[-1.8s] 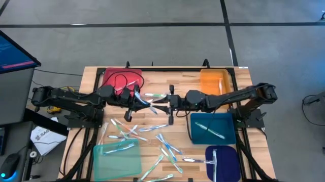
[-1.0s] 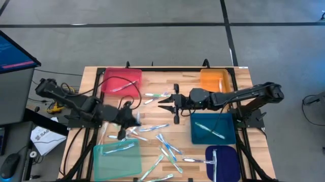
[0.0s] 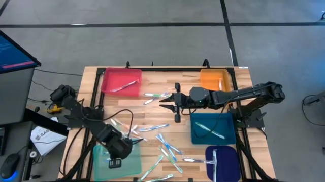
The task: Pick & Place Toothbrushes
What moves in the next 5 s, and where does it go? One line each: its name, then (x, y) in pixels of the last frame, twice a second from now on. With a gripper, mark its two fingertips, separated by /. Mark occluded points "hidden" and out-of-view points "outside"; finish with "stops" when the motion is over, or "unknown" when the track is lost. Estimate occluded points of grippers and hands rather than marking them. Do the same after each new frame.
robot's left gripper: (118, 156)/(118, 157) (114, 155)/(114, 156) (118, 154)/(118, 155) (120, 154)/(120, 157) (119, 152)/(120, 159) (128, 139)/(128, 145) (137, 128)/(136, 136) (134, 124)/(132, 131) (129, 102)/(130, 108) (130, 91)/(132, 97) (136, 86)/(139, 92)
robot's right gripper: (159, 105)/(159, 102) (159, 104)/(159, 101) (159, 104)/(159, 101) (159, 105)/(160, 102) (160, 104)/(160, 101) (160, 105)/(160, 102) (160, 106)/(160, 103) (158, 117)/(157, 114) (146, 107)/(145, 105) (144, 101)/(143, 99) (144, 103)/(144, 101)

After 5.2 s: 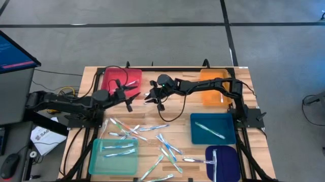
robot's left gripper: (138, 87)/(141, 93) (138, 87)/(141, 92) (138, 85)/(140, 90) (138, 85)/(140, 90) (135, 87)/(137, 92) (132, 107)/(134, 110) (123, 123)/(127, 125) (109, 123)/(113, 125) (105, 127)/(111, 129) (106, 130)/(112, 131) (103, 131)/(108, 132)
robot's right gripper: (145, 102)/(145, 100) (144, 103)/(144, 101) (144, 104)/(143, 102) (143, 104)/(143, 102) (144, 105)/(144, 102) (147, 109)/(146, 107) (147, 114)/(146, 112) (147, 118)/(146, 116) stops

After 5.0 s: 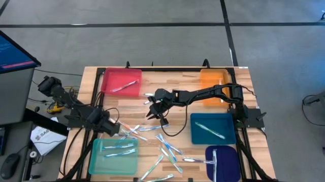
blue wrapped toothbrush: (120, 154) (120, 154) (120, 154) (120, 154) (123, 155) (124, 156) (125, 156) stops
mint green tray: (114, 157) (114, 157) (114, 157) (114, 157) (117, 158) (118, 158) stops
blue wrapped toothbrush: (118, 147) (118, 147) (118, 147) (118, 147) (121, 148) (122, 148) (122, 149) (123, 148) stops
robot's left gripper: (103, 131)/(108, 132) (100, 134)/(106, 134) (98, 135)/(104, 135) (99, 135)/(105, 135) (102, 136)/(104, 136) (103, 135)/(103, 135) (102, 134)/(105, 135) (104, 134)/(104, 134) (108, 131)/(108, 131) (108, 130)/(108, 130) (110, 129)/(110, 129)

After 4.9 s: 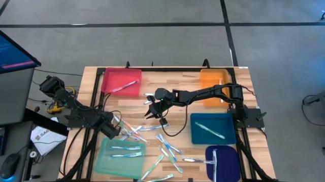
pale orange wrapped toothbrush: hidden hidden (116, 124) (117, 121) (121, 117) (124, 115) stops
pink wrapped toothbrush: hidden hidden (115, 124) (117, 121) (121, 116) (124, 114) stops
green wrapped toothbrush: (123, 126) (125, 125) (127, 124) stops
orange wrapped toothbrush: (128, 125) (130, 124) (132, 123) (134, 123) stops
robot's left gripper: (109, 129)/(109, 129) (113, 128)/(113, 128) (115, 124)/(115, 124) (116, 120)/(117, 120) (121, 114)/(121, 114) (124, 111)/(125, 113) (124, 108)/(127, 114) (130, 108)/(131, 113) (128, 110)/(130, 117) stops

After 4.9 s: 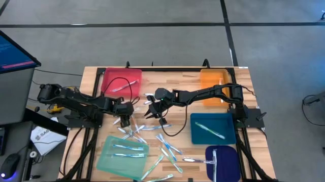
pale orange wrapped toothbrush: (125, 115) (126, 115) (126, 115) (127, 112) (129, 112) (129, 111) (129, 110) (129, 109) (128, 109) (129, 107) (131, 104)
robot's left gripper: (128, 111)/(129, 116) (128, 112)/(128, 112) (128, 112)/(128, 112) (129, 108)/(129, 108) (132, 108)/(132, 108) (129, 105)/(131, 108) (128, 104)/(130, 108) (130, 103)/(132, 108) (130, 106)/(132, 110) (132, 105)/(132, 106) (135, 101)/(135, 102)

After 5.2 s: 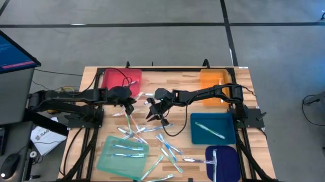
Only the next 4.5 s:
pale orange wrapped toothbrush: (132, 103) (139, 99) (136, 98) (133, 99) (130, 104) (130, 108) (132, 108) (134, 109) (137, 111) (137, 111)
robot's left gripper: (136, 101)/(136, 101) (141, 96)/(142, 96) (138, 95)/(138, 95) (136, 98)/(135, 99) (133, 104)/(132, 104) (133, 109)/(133, 109) (136, 109)/(136, 110) (137, 107)/(137, 108) (140, 111)/(140, 111) (140, 111)/(140, 111)
robot's right gripper: (147, 122)/(146, 120) (149, 125)/(147, 123) (154, 114)/(152, 112) (155, 116)/(153, 114) (158, 137)/(156, 135) (142, 117)/(142, 116) (142, 116)/(140, 117) (131, 119)/(129, 123) (132, 117)/(128, 123) (132, 111)/(128, 116)

